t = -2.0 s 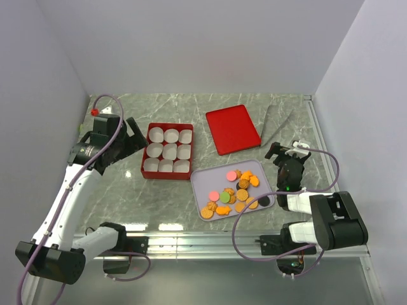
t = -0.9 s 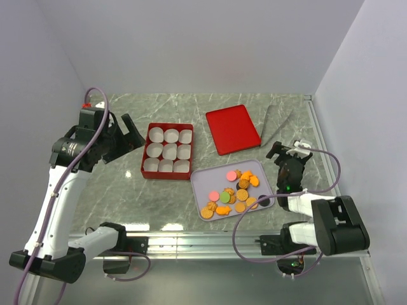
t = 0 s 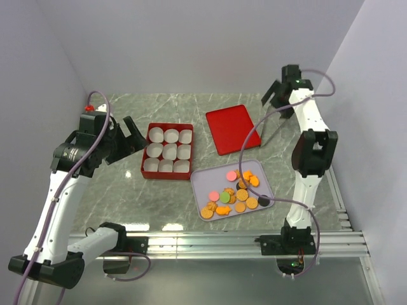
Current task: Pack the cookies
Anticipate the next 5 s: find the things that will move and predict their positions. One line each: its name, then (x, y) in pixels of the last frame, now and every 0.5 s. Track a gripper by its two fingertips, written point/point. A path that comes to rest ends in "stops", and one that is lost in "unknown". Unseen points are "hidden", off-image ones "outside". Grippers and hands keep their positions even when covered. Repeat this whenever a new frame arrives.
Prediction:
metal tongs: (273, 126) (273, 126) (273, 126) (273, 126) (273, 126) (271, 127) (271, 128) (267, 130) (264, 131) (257, 140) (256, 156)
robot's left gripper: (126, 154)/(148, 144) (124, 155)/(146, 145) (126, 157)/(147, 146) (128, 156)/(149, 146) (129, 155)/(150, 145) (129, 155)/(151, 145) (129, 157)/(150, 147) (126, 159)/(148, 148) (130, 162)/(151, 152) (137, 162)/(157, 153) (113, 149)/(137, 139)
robot's right gripper: (265, 106)/(280, 116) (256, 125)/(272, 134) (259, 127)/(274, 136) (264, 128)/(277, 138) (261, 128)/(273, 137) (264, 129)/(276, 137) (264, 135)/(275, 141) (265, 141)/(270, 144) (262, 129)/(268, 131) (252, 145)/(259, 147) (255, 163)/(263, 166)

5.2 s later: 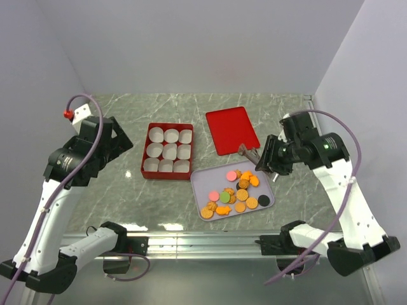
metal tongs: (258, 161) (260, 174) (259, 184) (256, 189) (254, 190) (248, 179) (235, 151) (201, 137) (191, 136) (190, 134) (190, 128)
golden swirl cookie: (244, 184) (244, 184) (244, 184) (244, 183) (244, 182) (238, 170) (223, 140) (192, 132) (184, 133) stops
robot's left gripper: (102, 155)/(126, 141) (124, 155)/(146, 147) (135, 158)/(158, 153) (139, 157)/(161, 152) (139, 157)/(161, 152) (138, 157)/(160, 153) (141, 158)/(162, 154) (138, 151)/(160, 148) (130, 158)/(154, 154) (132, 162)/(156, 160) (140, 167)/(164, 167)
robot's right gripper: (257, 169)/(266, 172) (262, 180)/(270, 183) (259, 190)/(268, 193) (256, 195)/(267, 198) (254, 196)/(264, 198) (254, 189)/(261, 191) (237, 158)/(244, 159) (194, 138)/(201, 139) (190, 140)/(196, 141) (189, 137)/(199, 139) (188, 133)/(198, 136)

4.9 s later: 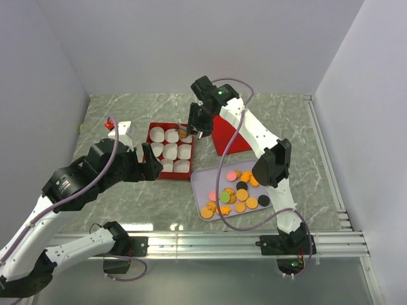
metal tongs: (189, 131) (207, 132) (237, 158) (258, 179) (261, 190) (262, 194) (260, 191) (258, 189) (254, 171) (231, 149) (197, 130)
orange fish-shaped cookie: (254, 180) (254, 180) (254, 180) (254, 180) (254, 180) (254, 180) (254, 178) (253, 177) (248, 160) (224, 139) (187, 121)
robot's left gripper: (138, 166)/(162, 166) (139, 163)/(163, 161) (155, 164)/(177, 161) (166, 163)/(186, 160) (167, 167)/(186, 164) (167, 167)/(186, 163) (167, 168)/(186, 164) (167, 168)/(185, 164) (164, 169)/(183, 165) (145, 159)/(169, 155) (120, 161)/(142, 154)
robot's right gripper: (188, 135)/(198, 138) (209, 129)/(219, 132) (244, 174)/(255, 177) (257, 185)/(267, 188) (260, 198)/(270, 201) (261, 203)/(271, 205) (258, 199)/(268, 201) (257, 197)/(265, 198) (256, 186)/(264, 187) (239, 157)/(246, 159) (198, 137)/(204, 138)

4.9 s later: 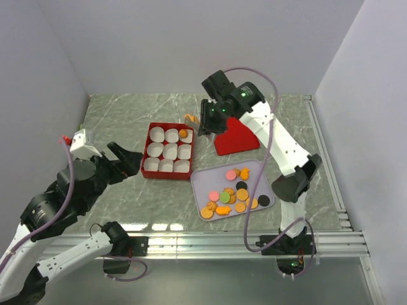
metal tongs: (200, 129) (185, 134) (177, 135) (178, 134) (178, 133) (188, 125) (229, 150) (257, 176) (257, 183) stops
orange fish-shaped cookie: (190, 119) (175, 128) (167, 130) (169, 131) (169, 135) stops
robot's left gripper: (121, 161)/(142, 153) (122, 165)/(146, 158) (119, 168)/(143, 162) (120, 168)/(145, 162) (120, 168)/(145, 162) (123, 166)/(147, 161) (143, 163)/(166, 161) (164, 164)/(185, 164) (163, 169)/(183, 167) stops
robot's right gripper: (200, 135)/(207, 136) (181, 140)/(187, 141) (177, 140)/(183, 141) (178, 139)/(186, 140) (178, 138)/(187, 140) (185, 132)/(194, 133) (238, 160)/(246, 162) (256, 185)/(266, 188) (254, 192)/(264, 195) (251, 193)/(262, 195) (251, 192)/(260, 194)

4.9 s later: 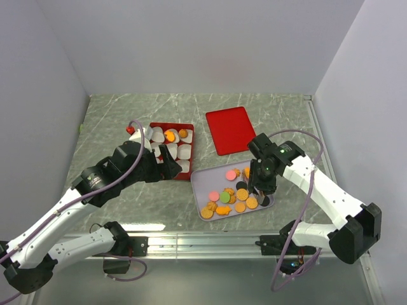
metal tongs: (255, 184) (253, 184) (246, 159) (209, 132) (188, 132) (169, 132) (166, 132) (166, 133) (171, 133) (192, 137) (215, 149)
orange fish-shaped cookie: (247, 172) (248, 172) (240, 150) (200, 124) (177, 126) (158, 127) (155, 128) (156, 133) stops
robot's left gripper: (160, 170)/(181, 168) (161, 171)/(181, 169) (160, 169)/(181, 168) (153, 166)/(174, 164) (135, 166)/(158, 162) (118, 171)/(142, 164) (109, 173)/(133, 165) (108, 173)/(132, 165) (106, 174)/(130, 166) (108, 176)/(133, 168) (82, 171)/(106, 158)
robot's right gripper: (251, 193)/(261, 195) (251, 191)/(258, 193) (244, 164)/(251, 166) (209, 138)/(216, 140) (179, 139)/(185, 140) (170, 137)/(176, 138) (167, 139)/(173, 140) (166, 139)/(174, 141) (169, 137)/(176, 140) (194, 142)/(201, 144) (208, 154)/(215, 155)

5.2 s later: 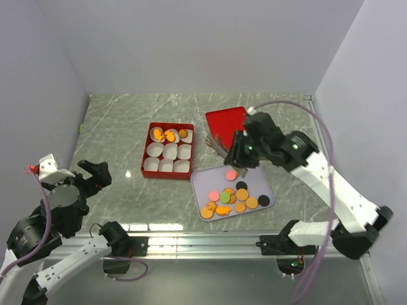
metal tongs: (226, 156) (244, 173) (244, 178) (239, 180) (236, 180) (234, 183) (230, 175) (217, 158) (194, 145) (175, 148) (165, 149)
round pink cookie: (231, 175) (231, 175) (231, 175) (232, 173) (229, 171) (228, 172) (224, 165) (210, 148) (187, 136) (166, 140) (157, 143)
robot's left gripper: (81, 174)/(105, 162) (91, 166)/(117, 157) (105, 162)/(131, 156) (121, 156)/(146, 153) (124, 155)/(148, 153) (122, 157)/(146, 154) (116, 153)/(140, 149) (87, 157)/(113, 146) (78, 164)/(102, 153) (86, 163)/(111, 156) (92, 161)/(118, 157)
robot's right gripper: (225, 162)/(233, 164) (243, 179)/(252, 181) (243, 187)/(252, 188) (238, 187)/(248, 188) (234, 187)/(244, 187) (232, 192)/(241, 191) (227, 181)/(236, 181) (218, 164)/(227, 164) (192, 151)/(200, 151) (175, 154)/(183, 153) (166, 155)/(173, 154)

